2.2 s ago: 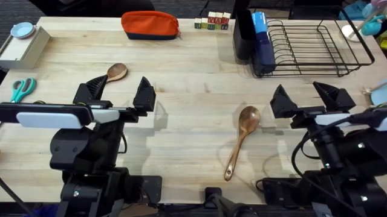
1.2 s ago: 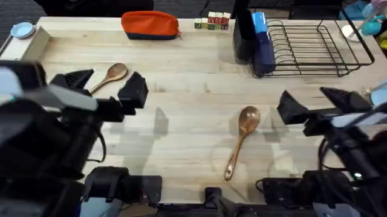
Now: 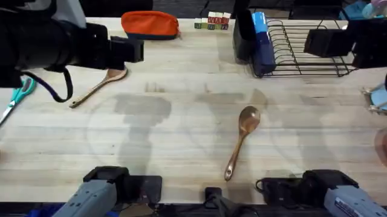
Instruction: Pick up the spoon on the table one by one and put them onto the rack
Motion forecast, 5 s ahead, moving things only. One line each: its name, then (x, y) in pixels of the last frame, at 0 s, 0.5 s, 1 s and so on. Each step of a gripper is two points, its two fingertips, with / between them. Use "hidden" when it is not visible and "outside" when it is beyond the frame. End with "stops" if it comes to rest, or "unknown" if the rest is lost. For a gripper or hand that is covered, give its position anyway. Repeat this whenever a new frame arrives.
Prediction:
left gripper: (117, 47)/(143, 53) (97, 52)/(121, 60) (77, 54)/(99, 64) (80, 66)/(100, 80) (90, 72)/(110, 88) (93, 75)/(115, 91) (93, 75)/(115, 91) (94, 74)/(116, 90) (94, 74)/(116, 90) (94, 74)/(116, 90) (102, 78)/(109, 84)

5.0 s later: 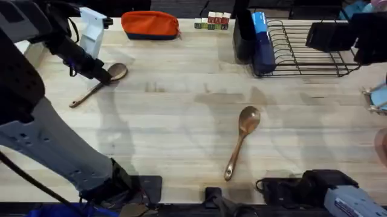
wooden spoon: (102, 84) (109, 81) (114, 72) (146, 33) (190, 2) hidden (248, 2) (247, 4) (245, 7) (242, 13) (241, 13)
left gripper: (102, 78)/(109, 84) (109, 77)/(114, 82) (114, 69)/(119, 73) (145, 32)/(150, 35) (187, 1)/(191, 5) outside outside outside (244, 3)/(249, 6) (239, 7)/(252, 11) (233, 8)/(256, 14)

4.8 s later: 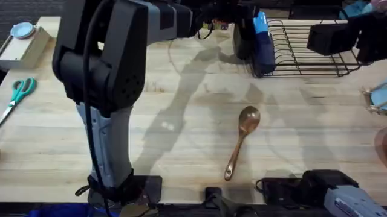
left gripper: (235, 7)/(258, 13) (230, 8)/(253, 15) (207, 4)/(230, 10) outside outside outside outside outside outside outside outside
right gripper: (307, 45)/(342, 50) (307, 45)/(342, 51) (303, 50)/(336, 57) (280, 74)/(305, 85) (273, 103)/(303, 119) (271, 103)/(303, 121) (259, 111)/(291, 127) (238, 125)/(271, 137) (224, 131)/(257, 143) (218, 132)/(253, 147) (217, 135)/(251, 150)

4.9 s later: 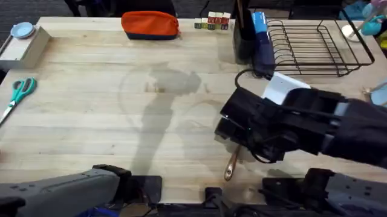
wooden spoon: (242, 140) (242, 140) (242, 140) (245, 128) (254, 92) (264, 52) (265, 31) (263, 15) (259, 4) (253, 9) (249, 15)
right gripper: (216, 134)/(251, 150) (217, 135)/(250, 151) (230, 141)/(243, 147) (237, 131)/(245, 134) (246, 95)/(254, 98) (256, 54)/(265, 57) outside outside (258, 1)/(265, 3) (249, 14)/(256, 16) (245, 20)/(254, 21)

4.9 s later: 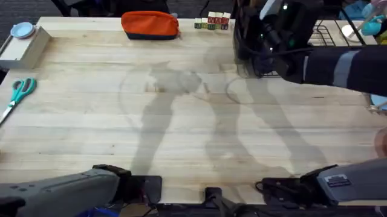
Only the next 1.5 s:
wooden spoon: (249, 14) (246, 17) (243, 19) (239, 21)
right gripper: (245, 20)/(253, 22) (244, 20)/(257, 19) (244, 20)/(262, 17) (244, 20)/(267, 14)

